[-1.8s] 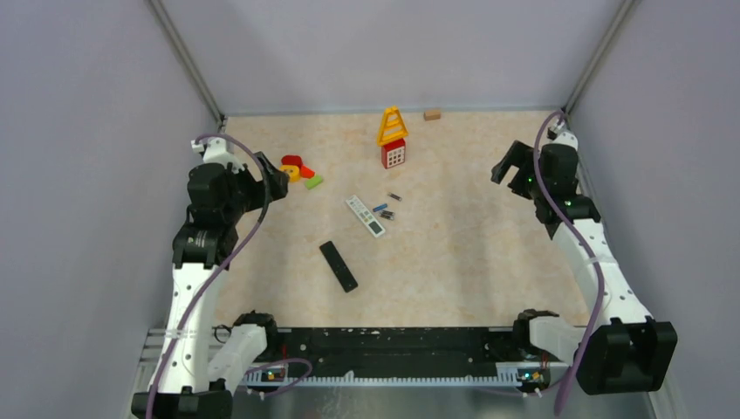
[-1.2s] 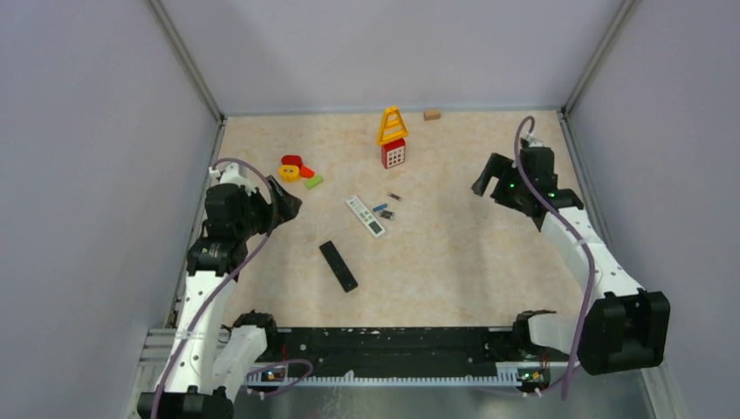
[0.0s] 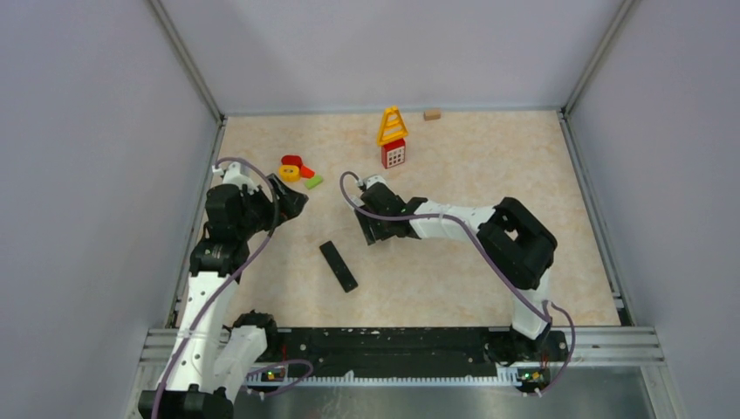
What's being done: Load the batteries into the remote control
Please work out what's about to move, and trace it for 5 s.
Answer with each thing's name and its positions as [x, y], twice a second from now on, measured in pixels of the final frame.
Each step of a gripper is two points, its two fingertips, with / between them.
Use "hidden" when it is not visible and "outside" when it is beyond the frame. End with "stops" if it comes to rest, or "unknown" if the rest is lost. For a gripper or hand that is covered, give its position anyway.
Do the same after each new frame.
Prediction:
white remote control: [365, 216] [365, 216] [365, 231] [364, 246] [364, 244] [366, 246] [367, 246] [373, 224] [376, 188] [373, 173] [369, 166]
robot's left gripper: [279, 209]/[305, 196] [278, 209]/[304, 195] [296, 207]/[321, 205] [332, 193]/[341, 209] [361, 228]/[360, 242] [360, 242]/[357, 253] [359, 245]/[357, 252] [360, 228]/[360, 236] [363, 192]/[365, 189] [362, 182]/[362, 175] [358, 178]/[359, 171]
robot's right gripper: [368, 236]/[386, 228] [371, 231]/[380, 225] [371, 237]/[379, 231] [379, 257]/[385, 250] [380, 253]/[383, 245] [382, 254]/[384, 245] [382, 255]/[384, 246] [383, 219]/[398, 200] [385, 165]/[403, 170] [382, 147]/[395, 158] [373, 154]/[391, 170]

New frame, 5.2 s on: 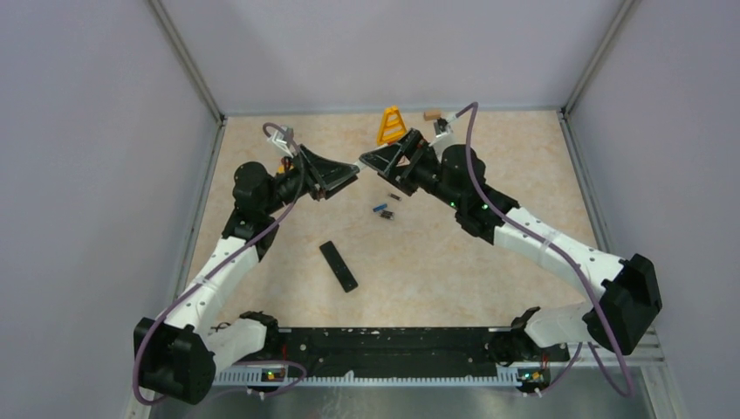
white remote control: [368, 163] [366, 154] [366, 153] [372, 181] [377, 198] [372, 201] [373, 201] [371, 177] [365, 157] [361, 156] [357, 156]
white battery cover: hidden hidden hidden [364, 199] [377, 215] [374, 220] [377, 219] [382, 193] [381, 172] [378, 170] [375, 170]
robot's left gripper: [356, 173]/[357, 167] [356, 166]/[356, 160] [356, 165]/[355, 159] [342, 184]/[359, 182] [354, 182]/[370, 177] [363, 179]/[377, 175] [366, 184]/[368, 183] [345, 152]/[347, 150] [339, 138]/[340, 136] [334, 141]/[335, 139] [335, 142]/[335, 140]
robot's right gripper: [362, 157]/[378, 171] [355, 154]/[361, 159] [354, 153]/[357, 155] [371, 182]/[379, 179] [371, 199]/[379, 192] [366, 203]/[373, 195] [367, 206]/[376, 199] [396, 167]/[416, 171] [388, 153]/[392, 165] [377, 166]/[380, 177] [374, 167]/[373, 170]

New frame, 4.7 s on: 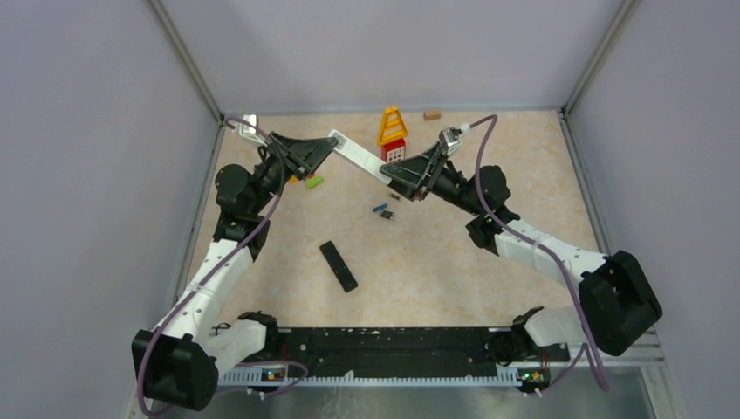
white remote control: [360, 156] [356, 156] [349, 156] [351, 161] [352, 167] [350, 172] [352, 183] [344, 191] [343, 197] [345, 206] [352, 218]
white battery cover: [377, 170] [373, 169] [368, 168] [371, 175] [374, 181] [374, 189] [378, 203] [401, 213] [416, 235] [425, 251] [425, 251]
robot's left gripper: [334, 140]/[334, 138] [337, 148]/[338, 139] [345, 154]/[346, 150] [347, 157]/[348, 154] [350, 165]/[351, 162] [348, 170]/[350, 167] [346, 178]/[349, 176] [339, 188]/[344, 186] [339, 197]/[343, 197] [340, 200]/[344, 200] [351, 213]/[355, 216]
robot's right gripper: [381, 167]/[379, 176] [371, 164]/[370, 166] [364, 165]/[364, 167] [359, 161]/[360, 169] [366, 175]/[366, 179] [369, 185]/[373, 194] [375, 202]/[376, 204] [398, 213]/[399, 214] [420, 244]/[434, 250] [419, 218]/[430, 219] [401, 200]/[411, 197]

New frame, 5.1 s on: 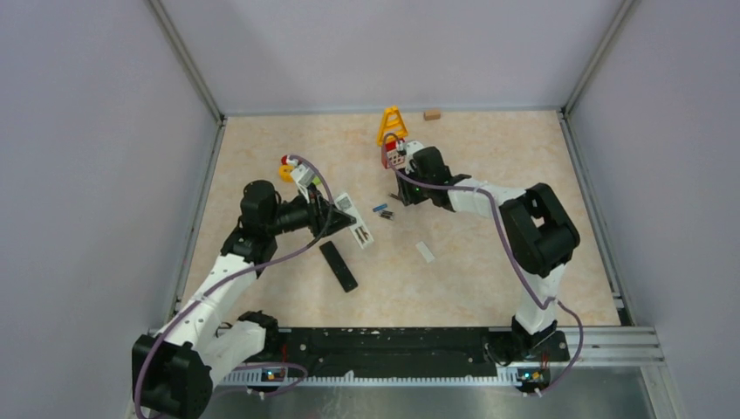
white remote control: [354, 220] [351, 215] [349, 210] [359, 202] [363, 197] [362, 192] [360, 188] [359, 186] [358, 183] [355, 180] [353, 177]
black battery: [394, 197] hidden hidden [387, 181] [378, 200] [374, 203] [373, 200] [373, 197] [373, 196] hidden hidden
robot's left gripper: [352, 215]/[355, 218] [348, 210]/[352, 213] [346, 206]/[350, 208] [358, 200]/[361, 200] [360, 191]/[362, 191] [359, 185]/[360, 184] [359, 183]/[360, 182] [358, 181]/[359, 181] [356, 179]/[358, 179] [354, 174]/[355, 175] [353, 173]/[354, 174]
robot's right gripper: [399, 197]/[407, 193] [388, 199]/[393, 195] [393, 196]/[394, 195] [393, 171]/[394, 170] [371, 198]/[372, 197] [370, 199]/[371, 198] [368, 200]/[372, 197] [365, 205]/[374, 195] [366, 198]/[387, 183] [364, 182]/[384, 186] [356, 183]/[367, 188]

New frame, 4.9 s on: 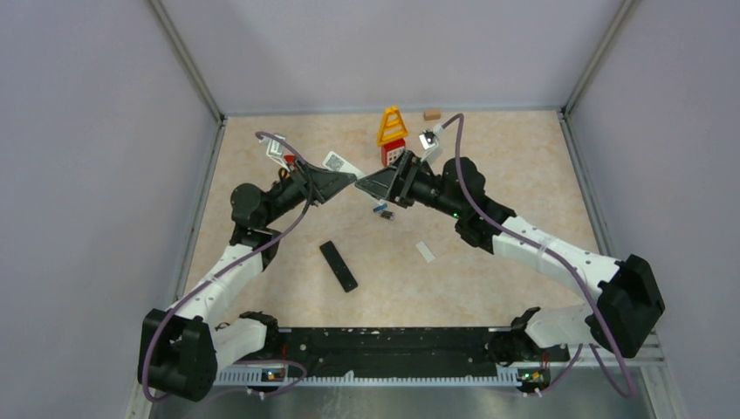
white remote control: [353, 177] [352, 176] [351, 177] [355, 178] [352, 183] [327, 191] [310, 199] [313, 202] stops
black battery: hidden hidden hidden [371, 190] [368, 193] [342, 201] [324, 208] stops
robot's left gripper: [353, 173]/[354, 174] [352, 172]/[352, 172] [351, 171]/[352, 171] [353, 173]/[354, 173] [353, 176]/[354, 175] [329, 181]/[333, 179] [306, 199]/[310, 196] stops
robot's right gripper: [357, 182]/[369, 188] [358, 184]/[365, 187] [360, 185]/[365, 186] [365, 183]/[375, 184] [372, 188]/[376, 188] [374, 183]/[391, 181] [375, 206]/[387, 207] [373, 210]/[392, 210] [369, 207]/[389, 208] [371, 207]/[380, 207] [362, 210]/[367, 208]

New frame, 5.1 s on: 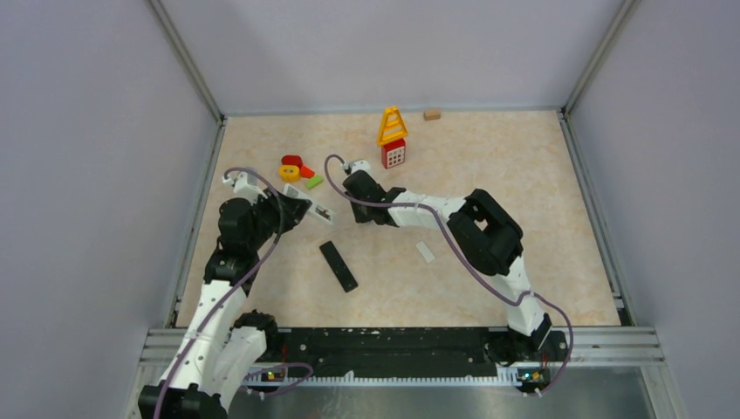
white remote control: [309, 205] [309, 205] [309, 205] [309, 205] [311, 205] [323, 208] [342, 205] stops
black battery: [323, 213] [323, 213] [323, 213] [323, 213] [325, 214] [337, 217] [358, 217] stops
blue battery: hidden hidden hidden hidden hidden hidden [376, 199] [368, 218] [366, 219] [359, 223] [358, 222]
robot's left gripper: [304, 203]/[308, 201] [303, 204]/[308, 201] [303, 204]/[308, 202] [303, 205]/[308, 202] [303, 205]/[307, 202] [313, 205]/[317, 203] [340, 203]/[342, 201] stops
robot's right gripper: [358, 214]/[360, 213] [363, 224]/[369, 222] [368, 227]/[382, 225] [374, 226]/[387, 223] [374, 214]/[378, 213] [380, 219]/[381, 219] [378, 197]/[378, 197] [368, 214]/[368, 214] [365, 217]/[366, 217] stops

